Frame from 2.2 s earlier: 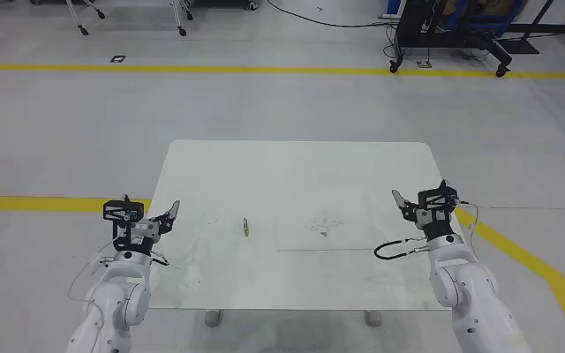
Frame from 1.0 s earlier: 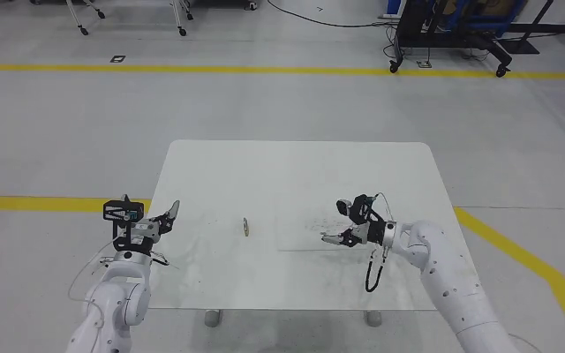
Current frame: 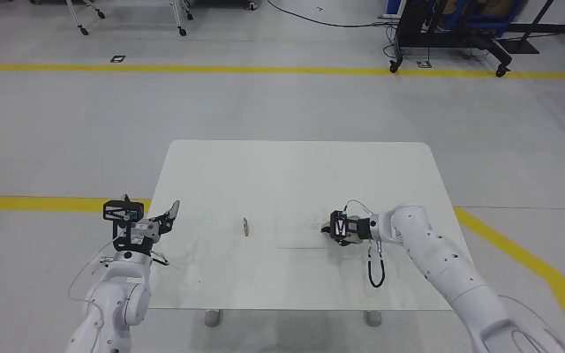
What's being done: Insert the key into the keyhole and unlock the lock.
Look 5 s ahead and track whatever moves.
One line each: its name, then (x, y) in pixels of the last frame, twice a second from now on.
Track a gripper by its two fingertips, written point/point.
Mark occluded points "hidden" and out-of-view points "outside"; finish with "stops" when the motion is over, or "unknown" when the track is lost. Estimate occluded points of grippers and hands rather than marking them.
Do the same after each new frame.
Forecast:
small silver key: (324, 232) (321, 225) (321, 225) (321, 225) (322, 226) (323, 228) (325, 226) (330, 218) (335, 210) (336, 199) (333, 182)
robot's left gripper: (127, 197)/(184, 203) (127, 197)/(184, 203) (132, 191)/(189, 200) (243, 149)/(275, 192) (276, 157)/(302, 199) (288, 176)/(308, 219) (295, 191)/(311, 235) (298, 196)/(312, 239) (280, 148)/(305, 191) (273, 144)/(300, 187) (270, 142)/(300, 183)
robot's right gripper: (321, 233)/(321, 233) (320, 226)/(320, 226) (320, 226)/(320, 225) (320, 226)/(320, 225) (320, 228)/(320, 227) (321, 229)/(321, 229) (322, 229)/(322, 229) (327, 219)/(327, 218) (334, 211)/(334, 210) (335, 191)/(336, 191) (335, 178)/(335, 178)

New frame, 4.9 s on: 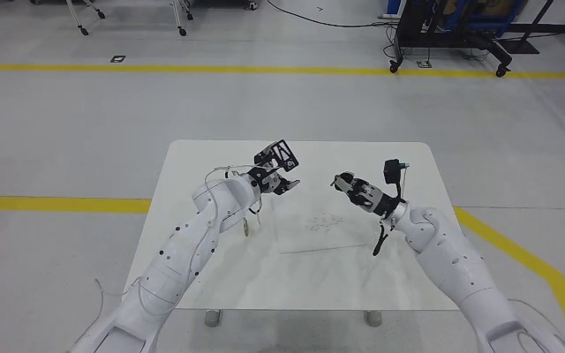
small silver key: (334, 183) (329, 180) (325, 178) (322, 177) (321, 177) (320, 177) (320, 176) (319, 171) (321, 183) (323, 195) (324, 196)
robot's left gripper: (273, 144)/(300, 186) (272, 150)/(303, 173) (303, 169)/(318, 179) (315, 175)/(322, 179) (319, 178)/(324, 182) (321, 180)/(322, 181) (318, 178)/(318, 178) (315, 173)/(315, 173) (318, 183)/(318, 184) (321, 195)/(321, 195) (320, 196)/(320, 196)
robot's right gripper: (335, 178)/(335, 178) (333, 171)/(333, 171) (326, 172)/(326, 172) (323, 174)/(323, 174) (322, 174)/(322, 174) (323, 174)/(323, 174) (323, 174)/(323, 174) (332, 172)/(322, 177) (329, 187)/(326, 183) (326, 196)/(326, 190) (325, 191)/(325, 190)

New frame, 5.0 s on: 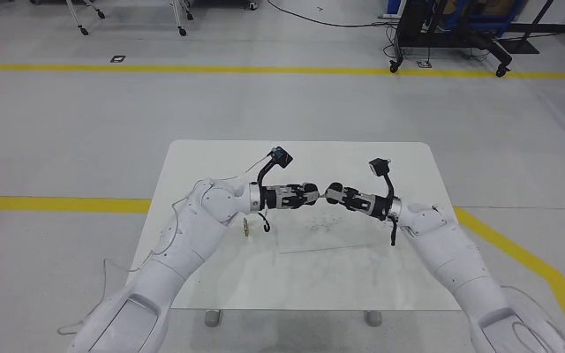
small silver key: (324, 196) (326, 193) (330, 189) (337, 183) (343, 178) (344, 176) (344, 176) (344, 176) (344, 176) (344, 176) (347, 164)
brass padlock: (246, 227) (246, 227) hidden hidden hidden (246, 227) (247, 228) (255, 224) (281, 194) (310, 171) (310, 177)
robot's left gripper: (320, 196)/(320, 196) (318, 191)/(320, 193) (304, 182)/(324, 199) (236, 199)/(274, 218) (232, 234)/(267, 241) (227, 225)/(251, 227) (239, 220)/(254, 222) (245, 227)/(245, 227) (271, 189)/(272, 190) (308, 167)/(308, 167) (311, 169)/(312, 169)
robot's right gripper: (325, 191)/(325, 190) (326, 191)/(326, 191) (350, 172)/(350, 172) (349, 172)/(349, 172) (349, 172)/(349, 172) (349, 172)/(349, 172) (349, 172)/(349, 172) (349, 172)/(349, 172) (349, 172)/(349, 172) (349, 172)/(349, 172) (353, 161)/(353, 161)

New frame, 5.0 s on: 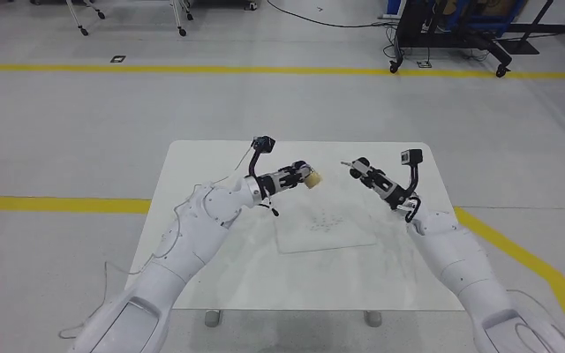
small silver key: (347, 164) (342, 147) (343, 147) (344, 147) (347, 148) (345, 165) (328, 174) stops
brass padlock: (310, 177) (312, 178) (314, 179) (317, 179) (316, 173) (314, 161) stops
robot's left gripper: (311, 169)/(312, 169) (316, 169)/(316, 169) (320, 169)/(321, 169) (320, 177)/(321, 176) (316, 165)/(316, 164) (316, 153)/(316, 152) stops
robot's right gripper: (353, 161)/(353, 161) (348, 145)/(348, 145) (350, 143)/(350, 143) (350, 146)/(350, 146) (356, 146)/(356, 146) (350, 166)/(350, 166) (334, 172)/(334, 172) (335, 171)/(335, 171) (336, 167)/(337, 168) (333, 168)/(333, 168) (328, 171)/(328, 171)

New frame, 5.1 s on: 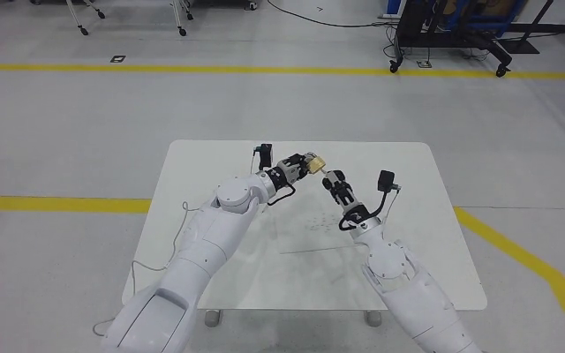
small silver key: (324, 172) (325, 170) (324, 170) (324, 173) (327, 176) (328, 178) (328, 178) (332, 176) (332, 177) (326, 188) (327, 207)
brass padlock: (314, 163) (317, 164) (316, 164) (317, 167) (320, 169) (322, 170) (323, 171) (325, 169) (326, 169) (324, 177) (324, 197)
robot's left gripper: (317, 156)/(317, 156) (320, 160)/(320, 159) (317, 157)/(317, 157) (316, 158)/(316, 157) (324, 163)/(324, 163) (325, 163)/(325, 163) (326, 164)/(326, 164) (329, 164)/(329, 163) (328, 162)/(328, 162) (327, 162)/(327, 162) (328, 203)/(328, 203)
robot's right gripper: (328, 171)/(328, 171) (328, 168)/(328, 168) (328, 161)/(332, 176) (350, 159)/(329, 191) (332, 171)/(322, 185) (328, 175)/(322, 184) (328, 178)/(327, 178) (331, 175)/(331, 175) (333, 174)/(333, 174) (354, 162)/(328, 195) (413, 145)/(371, 182)

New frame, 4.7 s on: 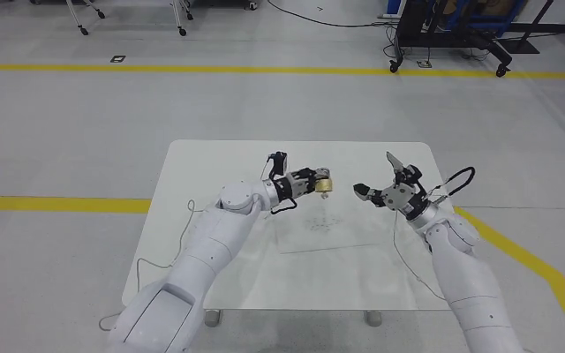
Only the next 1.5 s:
small silver key: (324, 194) (328, 216) (329, 228) (326, 230)
brass padlock: (324, 182) (323, 207) (323, 220) (322, 220)
robot's left gripper: (329, 173)/(329, 173) (321, 208)/(321, 208) (321, 216)/(324, 213) (316, 206)/(332, 182)
robot's right gripper: (391, 150)/(353, 188) (413, 145)/(371, 182) stops

